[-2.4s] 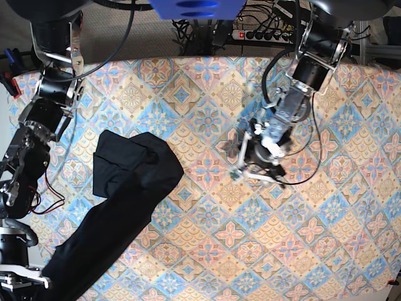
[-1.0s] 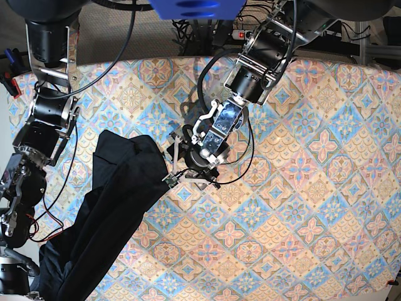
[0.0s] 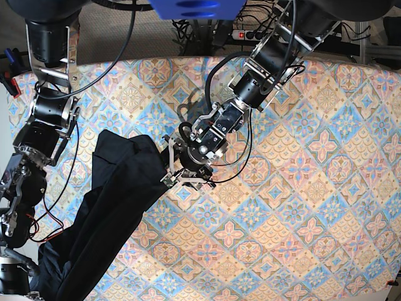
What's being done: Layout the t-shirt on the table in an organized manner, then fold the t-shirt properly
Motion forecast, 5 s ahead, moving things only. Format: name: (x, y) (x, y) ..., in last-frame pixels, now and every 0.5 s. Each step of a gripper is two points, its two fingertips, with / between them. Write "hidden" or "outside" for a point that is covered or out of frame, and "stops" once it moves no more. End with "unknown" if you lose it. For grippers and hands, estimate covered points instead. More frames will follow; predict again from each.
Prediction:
black t-shirt: (108, 216) (108, 216) (108, 215) (117, 220) (146, 235) (162, 249) (169, 255) (162, 230) (174, 224) (191, 218) (204, 214)
robot's left gripper: (168, 162)/(156, 146) (141, 143)/(125, 133) (145, 149)/(137, 146) (159, 153)/(158, 152) (250, 246)/(249, 246) outside outside (315, 230)/(314, 230) (324, 199)/(323, 199) (339, 196)/(339, 196) (338, 189)/(337, 189)
robot's right gripper: outside outside outside outside outside outside outside (38, 221)/(37, 221) (60, 191)/(60, 191) (91, 235)/(90, 235) (121, 225)/(112, 222)

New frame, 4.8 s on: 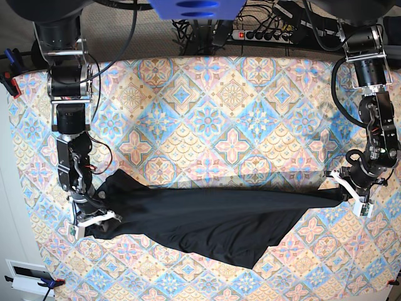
robot's left gripper: (339, 195)/(338, 195) (334, 189)/(333, 189) (331, 188)/(330, 188) stops
robot's right gripper: (107, 224)/(106, 224) (139, 220)/(125, 218) (91, 215)/(79, 209) (92, 167)/(81, 162) (115, 168)/(103, 163) (131, 190)/(119, 184) (117, 181)/(107, 174) (115, 181)/(106, 174) (119, 178)/(115, 175) (114, 181)/(113, 181) (101, 180)/(101, 180)

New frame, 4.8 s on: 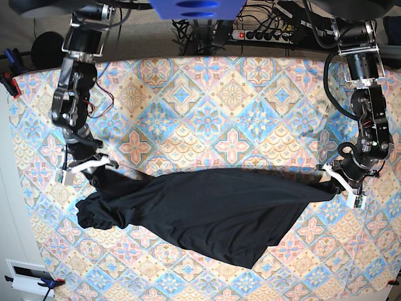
black t-shirt: (205, 210) (204, 209) (202, 207) (201, 205) (200, 203) (200, 203) (200, 203) (200, 201) (200, 197) stops
robot's left gripper: (330, 188)/(329, 188) (330, 188)/(329, 188) (330, 188)/(329, 188) (330, 186)/(330, 186) (328, 185)/(328, 185) (328, 185)/(327, 185) (327, 185)/(327, 185) (327, 185)/(326, 185) (327, 185)/(326, 185) (326, 181)/(325, 181) (325, 182)/(325, 181)
robot's right gripper: (105, 183)/(105, 183) (104, 185)/(103, 185) (113, 153)/(112, 153) (90, 172)/(90, 172) (90, 191)/(88, 191) (92, 176)/(83, 177) (88, 142)/(79, 142) (111, 136)/(102, 138) (162, 110)/(154, 117) (161, 129)/(152, 136) (116, 146)/(107, 147)

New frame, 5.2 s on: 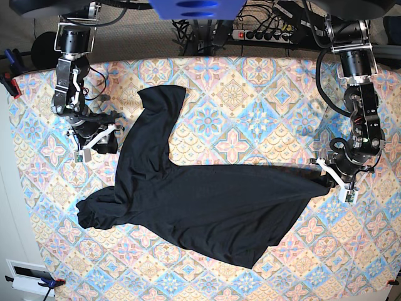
black t-shirt: (200, 196) (200, 196) (200, 196) (200, 196) (197, 191) (192, 183) (192, 181) stops
robot's right gripper: (116, 145)/(107, 145) (111, 165)/(108, 164) (125, 166)/(124, 166) (126, 160)/(125, 160) (167, 111)/(166, 111) (176, 86)/(176, 86) (187, 63)/(187, 64) (194, 71)/(194, 71) (220, 72)/(220, 72) (213, 117)/(212, 117) (136, 141)/(135, 141)

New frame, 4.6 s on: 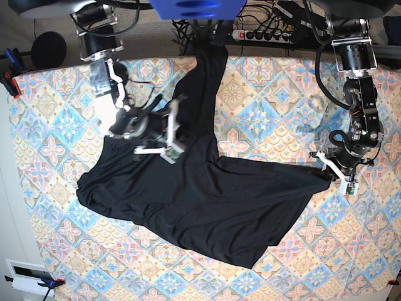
black t-shirt: (192, 179) (192, 179) (192, 179) (192, 179) (192, 179) (192, 179) (192, 179) (190, 170) (188, 162) (187, 157) (185, 156)
robot's left gripper: (326, 176)/(325, 176) (325, 175)/(325, 175) (325, 175)/(324, 175) (325, 172)/(325, 172) (324, 169)/(324, 169) (324, 169)/(324, 169) (324, 166)/(323, 166) (318, 140)/(317, 139) (317, 113)/(316, 113) (320, 103)/(320, 103) (320, 98)/(319, 98)
robot's right gripper: (187, 131)/(187, 131) (116, 147)/(111, 148) (91, 148)/(85, 143) (109, 124)/(105, 119) (118, 123)/(115, 118) (134, 134)/(131, 128) (137, 134)/(137, 134) (95, 133)/(95, 133) (80, 128)/(80, 128) (74, 127)/(74, 127) (70, 126)/(70, 126)

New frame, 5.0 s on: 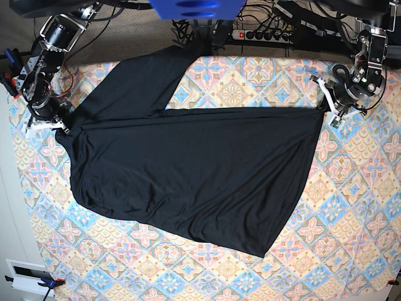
robot's left gripper: (320, 98)/(319, 98) (321, 102)/(311, 95) (311, 106)/(300, 98) (313, 121)/(302, 111) (273, 121)/(264, 109) stops
robot's right gripper: (70, 126)/(70, 126) (67, 133)/(62, 128) (65, 133)/(59, 127) (39, 119)/(35, 112) (39, 98)/(35, 90) (52, 82)/(45, 80) (74, 77)/(65, 79) (80, 73)/(72, 76) (104, 61)/(97, 63) (122, 55)/(116, 57) (128, 46)/(122, 48)

